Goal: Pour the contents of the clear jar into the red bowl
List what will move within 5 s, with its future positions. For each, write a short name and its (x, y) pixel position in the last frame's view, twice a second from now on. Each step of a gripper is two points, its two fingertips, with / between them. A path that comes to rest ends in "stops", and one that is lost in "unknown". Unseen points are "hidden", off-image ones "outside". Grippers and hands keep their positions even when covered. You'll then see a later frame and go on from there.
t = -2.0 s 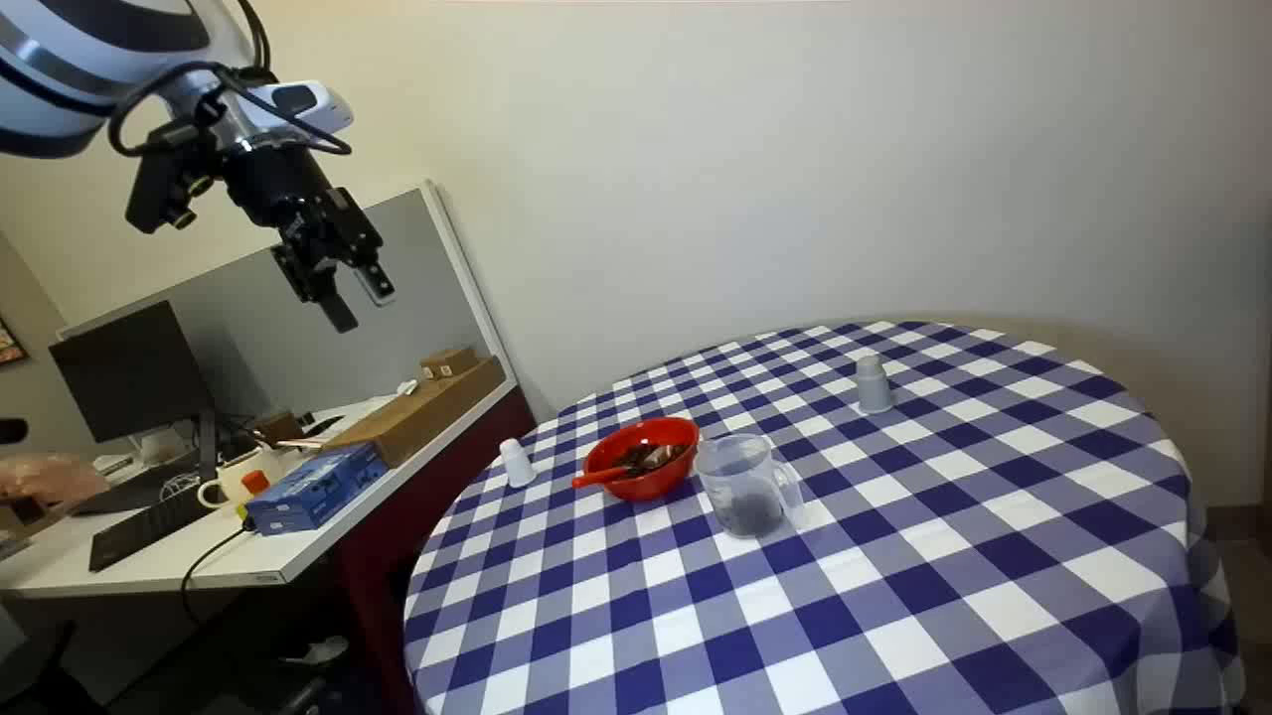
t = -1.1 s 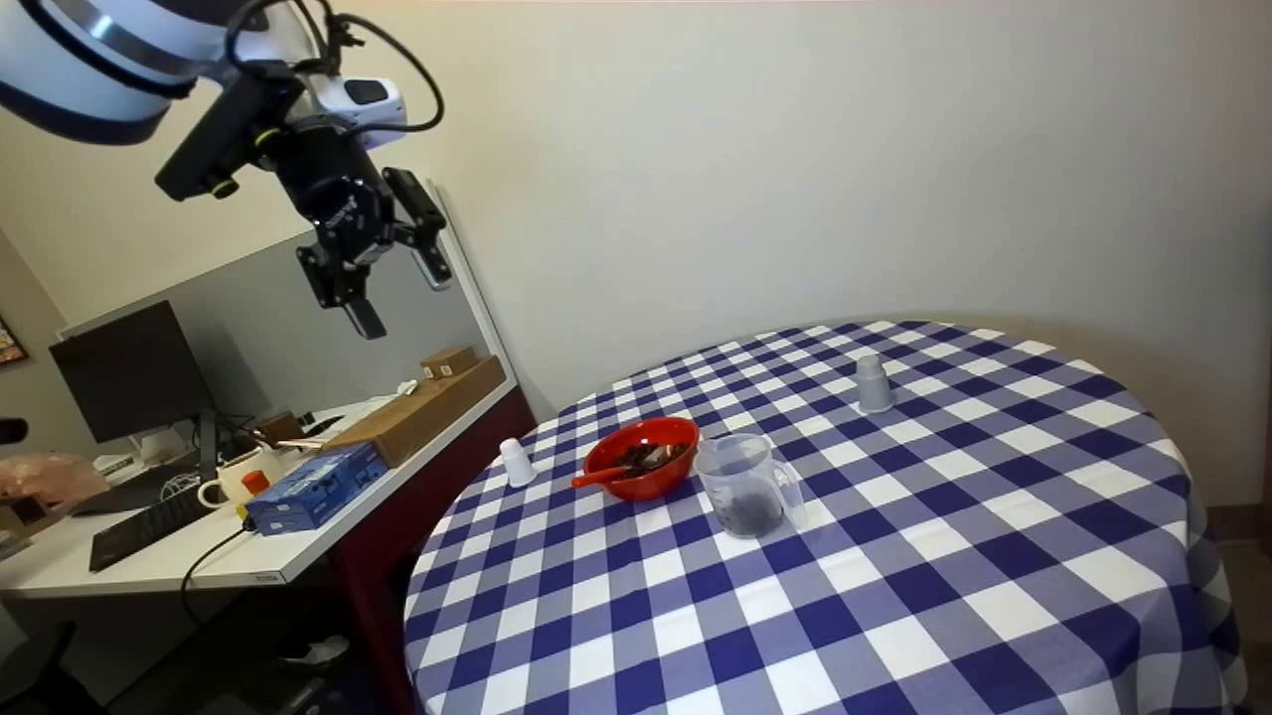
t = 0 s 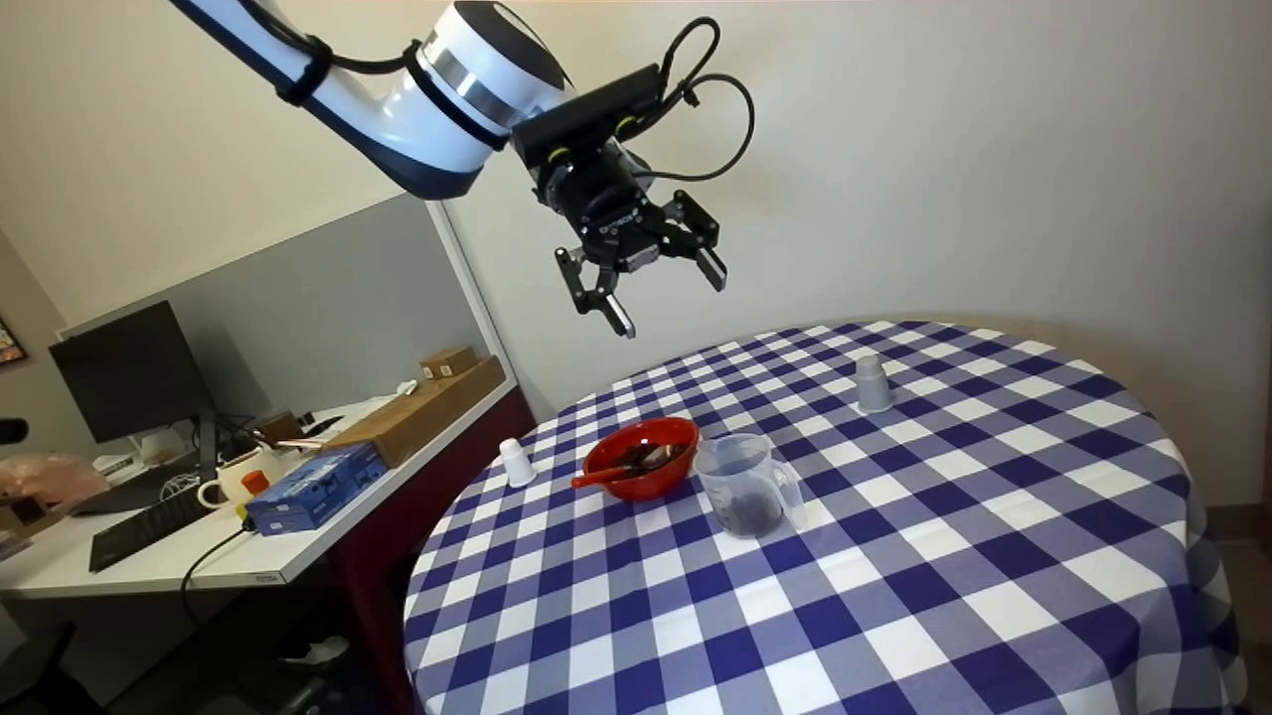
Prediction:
clear plastic measuring jug: (743, 485) (743, 485) (743, 485) (743, 485) (743, 485) (743, 485) (743, 485) (743, 485) (741, 481) (737, 475) (730, 461)
small dark beans: (751, 514) (751, 514) (751, 514) (751, 514) (751, 514) (751, 514) (751, 514) (751, 514) (749, 510) (745, 504) (738, 489)
gripper: (723, 286)/(640, 332) (758, 345)/(673, 389) (815, 440)/(717, 486) (811, 448)/(718, 494) (804, 452)/(722, 497) (810, 438)/(736, 483) (809, 437)/(740, 480) (813, 447)/(744, 490) (806, 477)/(765, 502) (796, 483)/(775, 496) (779, 465)/(759, 478)

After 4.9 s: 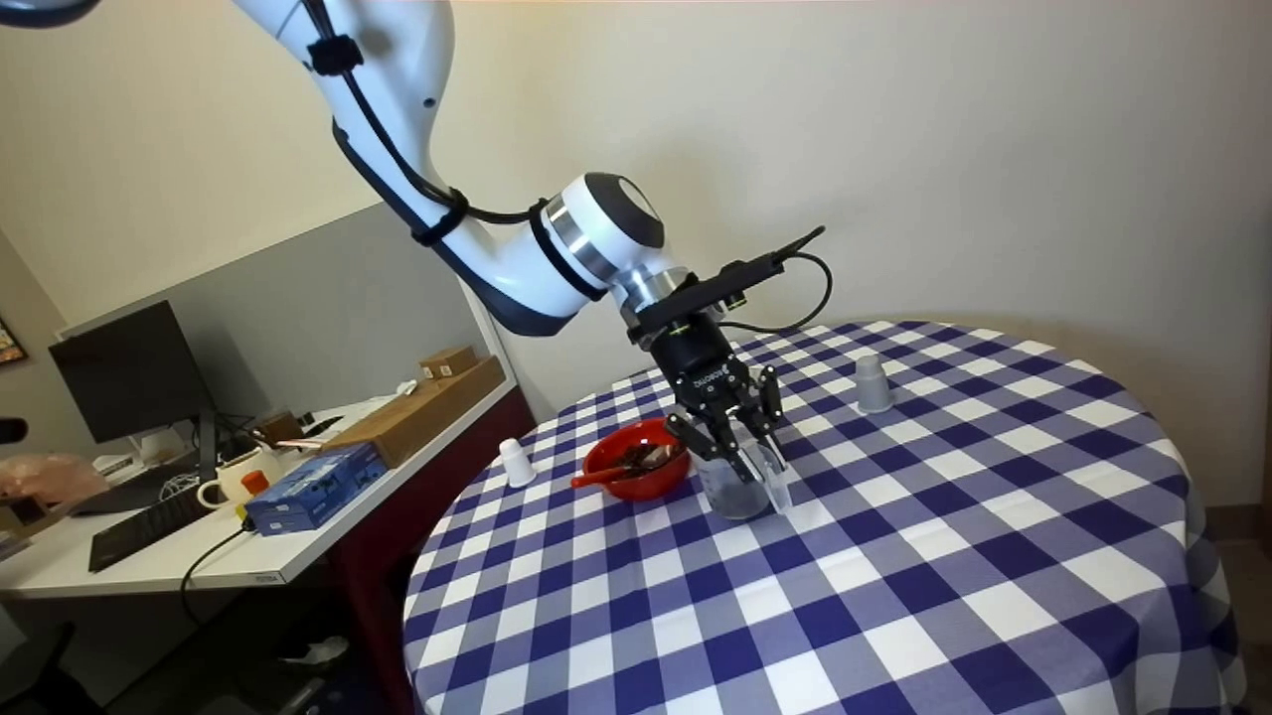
clear plastic measuring jug: (733, 471) (705, 396) (656, 346) (636, 335) (647, 331) (661, 333) (655, 343) (653, 334) (648, 328) (638, 315) (630, 306)
small dark beans: (741, 498) (718, 424) (679, 372) (662, 358) (673, 350) (686, 350) (679, 356) (677, 344) (674, 338) (663, 327) (656, 316)
gripper: (783, 472)/(763, 485) (747, 376)/(729, 390) (681, 294)/(667, 309) (636, 288)/(627, 303) (649, 277)/(644, 289) (657, 282)/(655, 290) (641, 294)/(641, 300) (634, 281)/(634, 285) (620, 280)/(620, 284) (602, 271)/(604, 275) (592, 263)/(594, 266)

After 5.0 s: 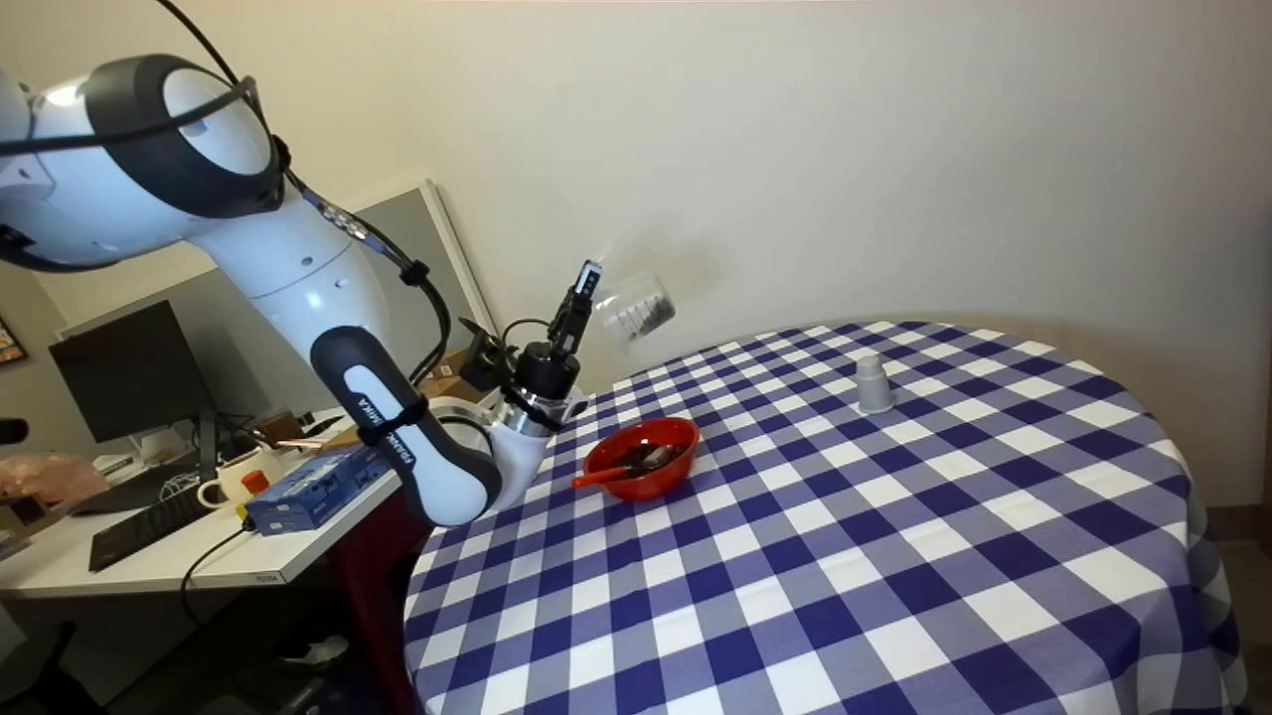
clear plastic measuring jug: (630, 306) (628, 298) (626, 289) (623, 284) (620, 274) (621, 275) (625, 283) (632, 295) (644, 301) (661, 300) (672, 263)
small dark beans: (656, 316) (652, 310) (649, 301) (642, 309) (622, 362) (637, 426) (644, 457) stops
gripper: (592, 263)/(594, 266) (588, 256)/(591, 259) (584, 249)/(587, 252) (579, 244)/(581, 247) (573, 236)/(577, 238) (572, 236)/(576, 238) (575, 240)/(578, 241) (588, 251)/(590, 256) (614, 249)/(613, 258) (648, 244)/(643, 255) (682, 204)/(673, 214)

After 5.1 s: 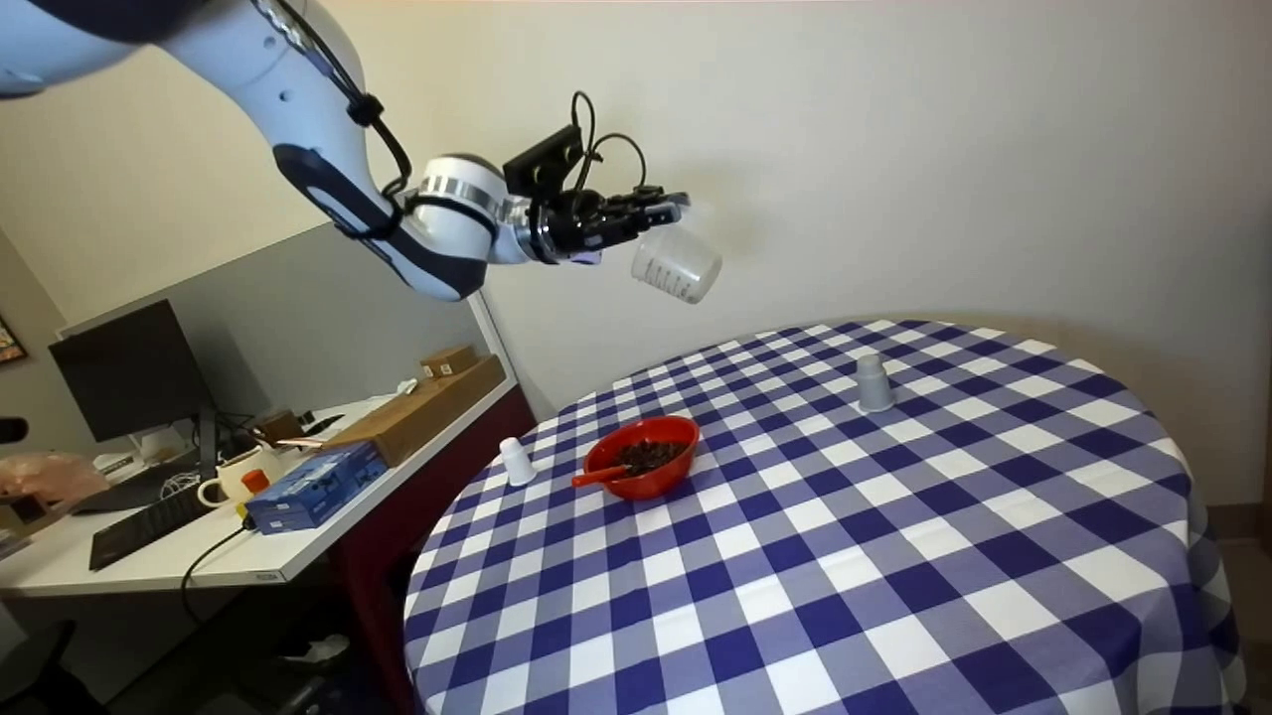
clear plastic measuring jug: (674, 258) (712, 285) (715, 353) (701, 398) (739, 391) (750, 425) (765, 447) (775, 461) (772, 467) stops
gripper: (689, 200)/(680, 211) (757, 231)/(745, 241) (765, 339)/(750, 346) (753, 396)/(734, 400) (795, 386)/(772, 391) (790, 418)/(766, 426) (796, 445)/(772, 453) (804, 458)/(776, 468) (823, 439)/(752, 464) (796, 385)/(716, 413) (687, 314)/(619, 338)

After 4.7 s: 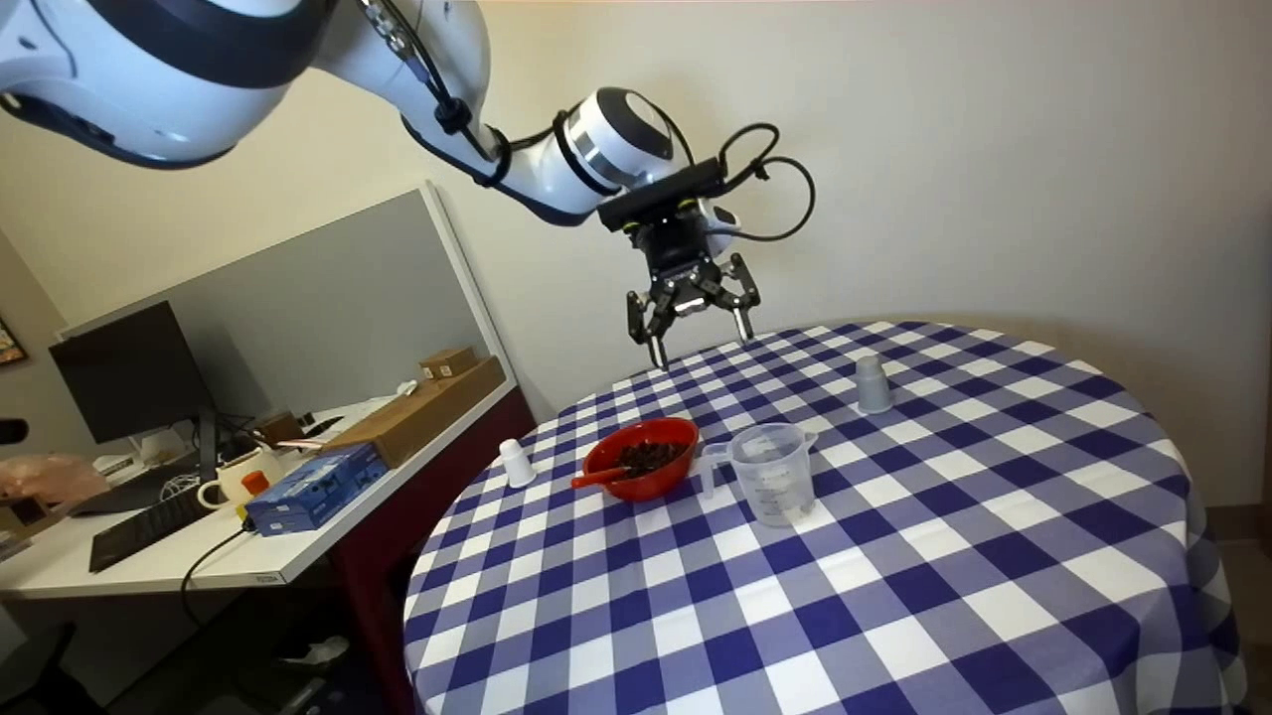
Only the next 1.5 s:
gripper: (751, 348)/(675, 374) (662, 292)/(604, 316) (676, 250)/(628, 284) (658, 265)/(607, 299)

